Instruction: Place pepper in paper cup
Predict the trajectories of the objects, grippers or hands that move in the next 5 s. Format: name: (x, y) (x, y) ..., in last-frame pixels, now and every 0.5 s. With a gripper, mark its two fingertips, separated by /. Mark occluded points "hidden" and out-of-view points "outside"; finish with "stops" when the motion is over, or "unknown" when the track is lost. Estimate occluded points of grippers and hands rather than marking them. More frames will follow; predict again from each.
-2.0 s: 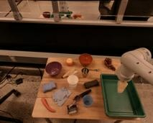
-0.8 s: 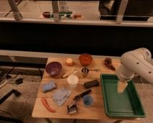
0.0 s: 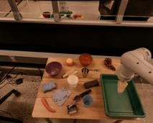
robot's right gripper: (119, 90)/(115, 72) (116, 92)/(110, 74) (100, 100)/(91, 80) (87, 108)/(74, 88) (87, 108)/(74, 88) (77, 110)/(65, 90) (51, 112)/(39, 94) (45, 113)/(28, 100) (44, 113)/(28, 100) (44, 114)/(28, 102) (45, 112)/(28, 102)

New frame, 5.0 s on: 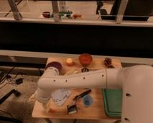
robot's right gripper: (45, 112)/(28, 102) (47, 110)/(27, 106) (50, 109)/(30, 107) (52, 109)/(33, 106) (50, 109)/(30, 107) (49, 108)/(30, 108) (50, 108)/(30, 107) (50, 105)/(30, 109) (52, 104)/(33, 111) (52, 105)/(35, 115) (53, 105)/(36, 115)

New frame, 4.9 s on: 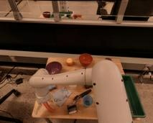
red-orange pepper: (47, 106) (47, 106) (47, 106) (47, 106) (47, 106) (47, 106) (47, 107) (47, 105) (45, 104) (44, 102) (49, 96)
robot's right gripper: (53, 105)/(35, 115) (53, 105)/(36, 116) (54, 105)/(37, 116) (55, 105)/(39, 115) (55, 105)/(39, 116) (52, 108)/(42, 115) (51, 109)/(44, 114) (47, 110)/(46, 111) (44, 111)/(43, 112) (43, 108)/(42, 109) (51, 103)/(50, 104)

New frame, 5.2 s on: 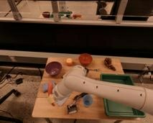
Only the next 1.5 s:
red-orange pepper: (51, 93) (50, 92) (51, 91) (59, 88)
robot's right gripper: (51, 101)/(50, 102) (51, 99)/(50, 100) (51, 99)/(50, 100) (59, 94)/(58, 95)

